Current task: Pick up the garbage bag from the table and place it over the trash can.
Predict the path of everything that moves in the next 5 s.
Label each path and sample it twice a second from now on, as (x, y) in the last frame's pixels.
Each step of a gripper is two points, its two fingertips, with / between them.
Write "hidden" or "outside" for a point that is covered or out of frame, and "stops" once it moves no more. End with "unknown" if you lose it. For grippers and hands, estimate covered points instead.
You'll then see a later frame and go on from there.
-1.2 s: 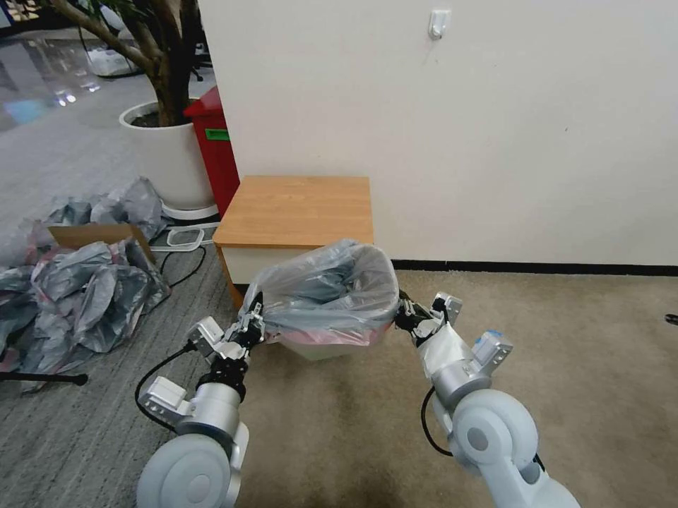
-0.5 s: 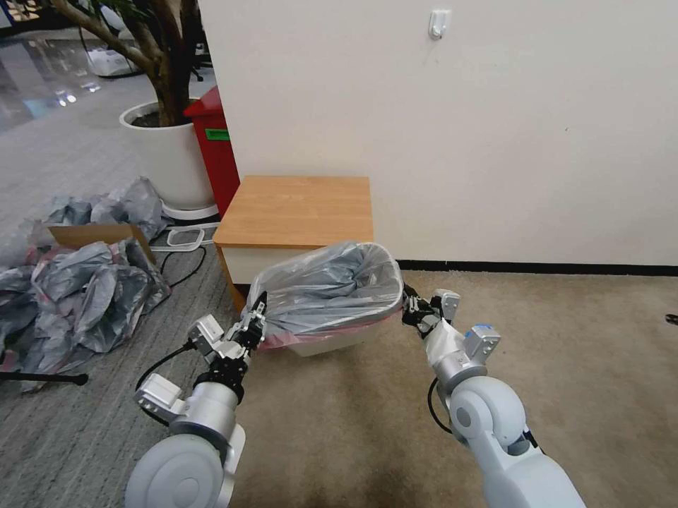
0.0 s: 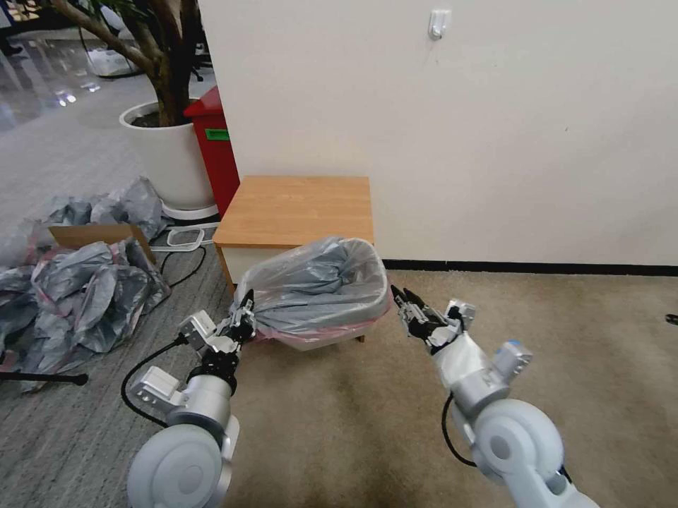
gray garbage bag: (314, 293) (322, 312) (331, 331) (340, 331) (349, 331) (357, 334) (364, 336) (364, 335) (361, 335) (359, 335) (354, 342)
white trash can: (314, 295) (322, 313) (331, 331) (340, 331) (349, 331) (357, 334) (364, 337) (364, 336) (361, 336) (359, 336) (354, 344)
robot's left gripper: (249, 293)/(252, 291) (256, 313)/(260, 311) (271, 312)/(276, 311) (283, 304)/(288, 304) (287, 299)/(293, 299) (297, 303)/(302, 303) (306, 302)/(311, 303) (305, 304)/(310, 304) (302, 304)/(307, 304) (296, 306)/(300, 306) (293, 317)/(297, 316)
robot's right gripper: (404, 291)/(393, 289) (399, 235)/(358, 255) (326, 303)/(317, 319) (325, 317)/(325, 317) (321, 321)/(321, 321) (330, 321)/(330, 321) (336, 328)/(336, 328) (334, 329)/(334, 329) (339, 334)/(339, 334) (327, 325)/(327, 325) (335, 316)/(335, 316)

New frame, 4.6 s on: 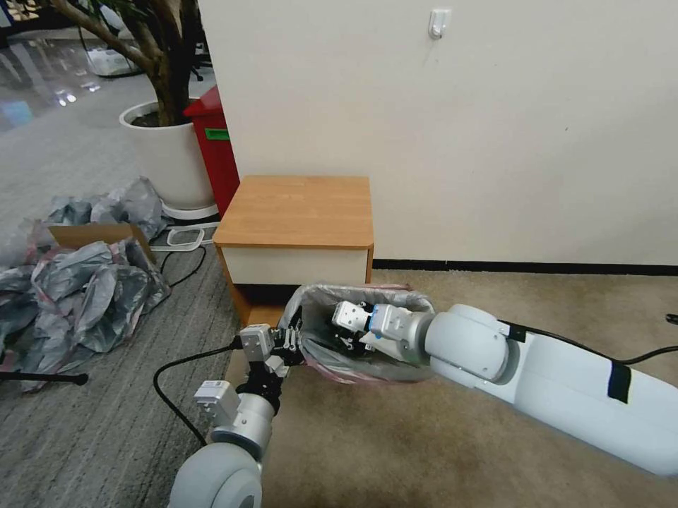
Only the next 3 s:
gray garbage bag: (358, 334) (353, 344) (356, 382) (360, 412) stops
white trash can: (358, 335) (353, 346) (355, 388) (359, 418) stops
robot's left gripper: (296, 309)/(301, 308) (291, 324)/(295, 323) (290, 369)/(294, 368) (295, 395)/(299, 393) (285, 397)/(304, 392) (269, 397)/(313, 391) (198, 356)/(257, 361)
robot's right gripper: (327, 321)/(327, 321) (340, 301)/(339, 301) (449, 277)/(431, 282) (495, 310)/(444, 313) (496, 315)/(439, 317) (501, 316)/(444, 316) (520, 347)/(463, 342)

